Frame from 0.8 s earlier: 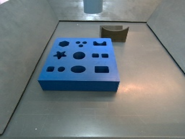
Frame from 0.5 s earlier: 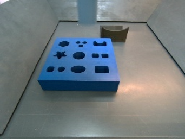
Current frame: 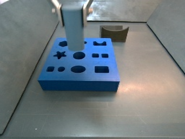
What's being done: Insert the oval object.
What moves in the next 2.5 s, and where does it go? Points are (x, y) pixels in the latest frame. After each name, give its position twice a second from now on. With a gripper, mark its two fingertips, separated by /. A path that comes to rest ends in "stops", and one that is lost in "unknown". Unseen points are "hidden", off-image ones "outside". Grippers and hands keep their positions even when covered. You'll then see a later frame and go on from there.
light blue oval peg: (74, 28) (75, 39) (75, 51) (77, 58) (78, 62) (79, 66)
robot gripper: (63, 26)/(84, 26) (64, 38)/(84, 39) (65, 49)/(84, 51) (67, 57)/(85, 59) (69, 62)/(86, 65) (71, 66)/(87, 69)

